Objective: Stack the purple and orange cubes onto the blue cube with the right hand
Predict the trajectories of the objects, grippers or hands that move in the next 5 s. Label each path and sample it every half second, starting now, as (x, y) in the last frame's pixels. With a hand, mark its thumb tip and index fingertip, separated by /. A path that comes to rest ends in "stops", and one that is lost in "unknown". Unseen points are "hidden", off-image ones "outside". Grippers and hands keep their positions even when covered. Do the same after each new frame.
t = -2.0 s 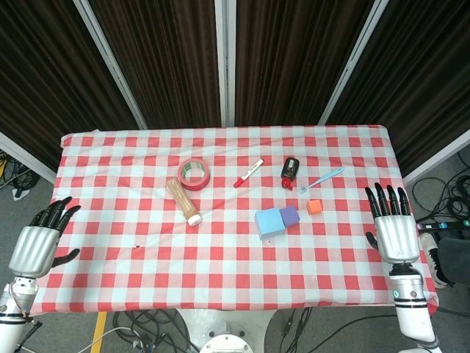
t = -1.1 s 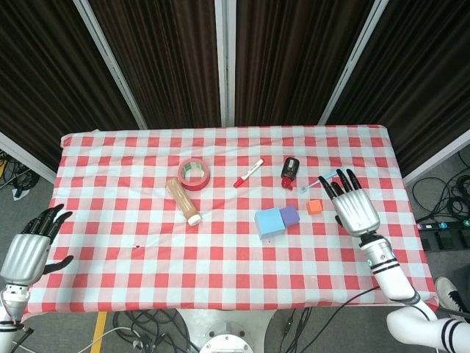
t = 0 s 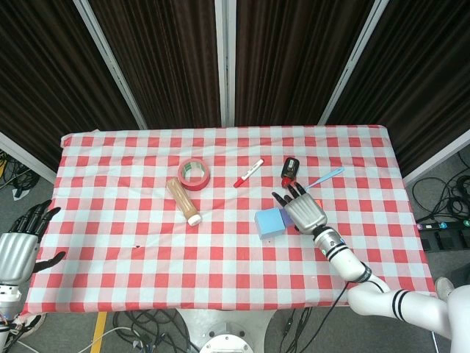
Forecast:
purple cube: (289, 216) (289, 216) (286, 213) (283, 207) (274, 214) stops
right robot hand: (296, 227)/(273, 193) (293, 227)/(271, 194) (291, 222)/(269, 187) (288, 216)/(262, 182) (279, 223)/(252, 188) (278, 226)/(253, 189) (280, 227)/(255, 190) (279, 229)/(253, 190) (280, 233)/(253, 194) (303, 218)/(278, 175) (336, 206)/(319, 165)

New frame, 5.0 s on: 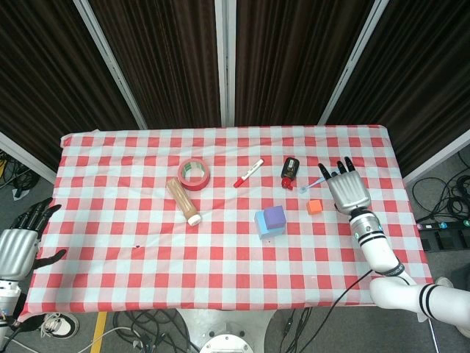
right robot hand: (336, 206)/(319, 165) (327, 211)/(310, 174) (319, 214)/(301, 179) (316, 215)/(297, 181) (314, 213)/(294, 180) (312, 210)/(292, 174) (301, 204)/(272, 163) (283, 213)/(257, 175) (279, 215)/(253, 180) (279, 217)/(254, 183) (277, 220)/(251, 185)

